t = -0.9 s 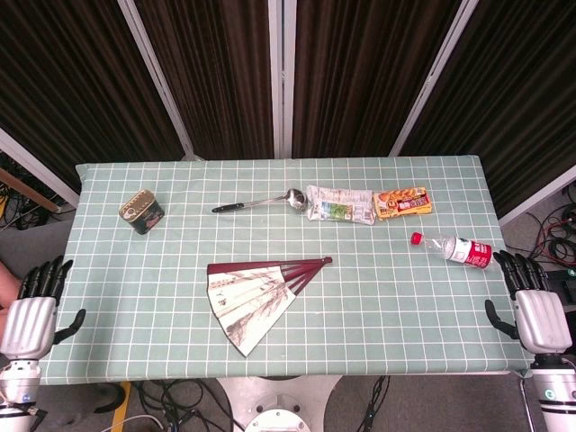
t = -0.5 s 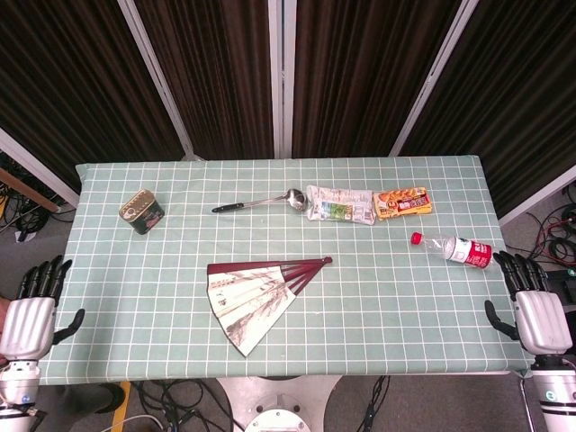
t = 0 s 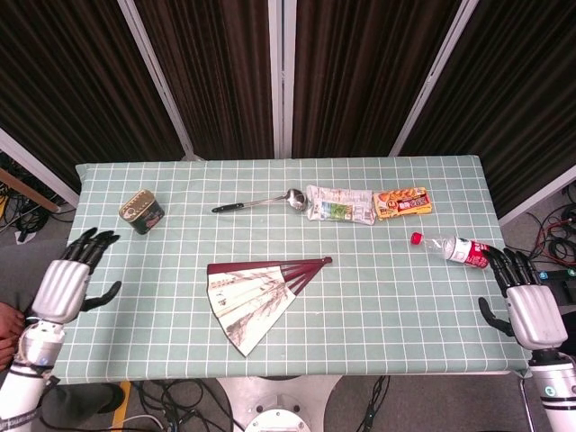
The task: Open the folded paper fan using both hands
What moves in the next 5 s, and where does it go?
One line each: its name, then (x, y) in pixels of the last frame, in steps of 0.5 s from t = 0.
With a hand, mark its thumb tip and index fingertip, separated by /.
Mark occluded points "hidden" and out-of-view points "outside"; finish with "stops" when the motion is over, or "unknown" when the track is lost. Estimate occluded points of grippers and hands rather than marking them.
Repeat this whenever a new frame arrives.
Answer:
folding paper fan with dark red ribs: (256, 295) (256, 295) (256, 295) (256, 295) (256, 295) (254, 296) (238, 276) (241, 259) (253, 266) (254, 266) (264, 254)
left robot hand: (120, 283)/(119, 237) (210, 272)/(229, 235) (246, 262)/(256, 237) (253, 273)/(265, 251) (264, 275)/(273, 259) (262, 274)/(265, 261) (246, 256)/(243, 246) (235, 252)/(225, 242) (242, 259)/(230, 250) (243, 259)/(231, 250) (231, 266)/(222, 258)
right robot hand: (481, 299)/(483, 250) (481, 297)/(481, 249) (481, 293)/(481, 246) (480, 293)/(480, 245) (484, 294)/(487, 247) (486, 293)/(490, 246) (467, 293)/(467, 246) (393, 295)/(380, 257) (328, 283)/(311, 249) (297, 275)/(304, 251) (328, 240)/(326, 224)
human hand on the left: (20, 335)/(13, 355) (29, 329)/(20, 343) (32, 320)/(25, 335) (34, 322)/(18, 343) (34, 328)/(25, 345) (32, 326)/(20, 346) (32, 324)/(23, 340) (32, 328)/(25, 345) stops
human hand on the right: outside outside outside outside outside outside (24, 388)/(39, 398) (45, 388)/(55, 396) (38, 386)/(49, 392) stops

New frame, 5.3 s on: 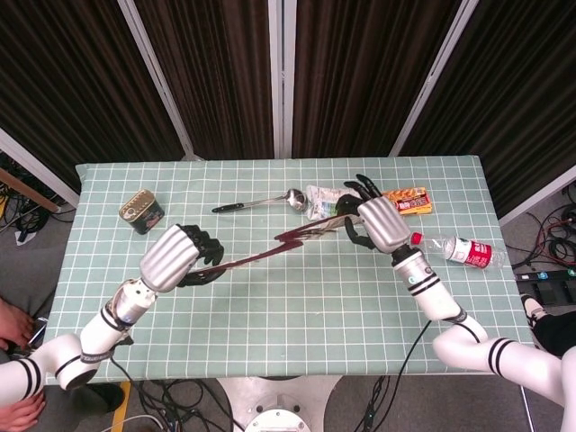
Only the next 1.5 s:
folding paper fan with dark red ribs: (270, 247) (276, 251) (282, 247) (294, 253)
left robot hand: (224, 270)/(217, 262) (222, 276)/(227, 266) (219, 280)/(229, 269) (224, 294)/(242, 273)
right robot hand: (347, 219)/(339, 208) (369, 221)/(362, 213) (376, 229)/(370, 219) (381, 245)/(373, 235)
human hand on the right: (34, 385)/(44, 393) (36, 384)/(46, 392) (35, 388)/(45, 398) (34, 396)/(44, 407)

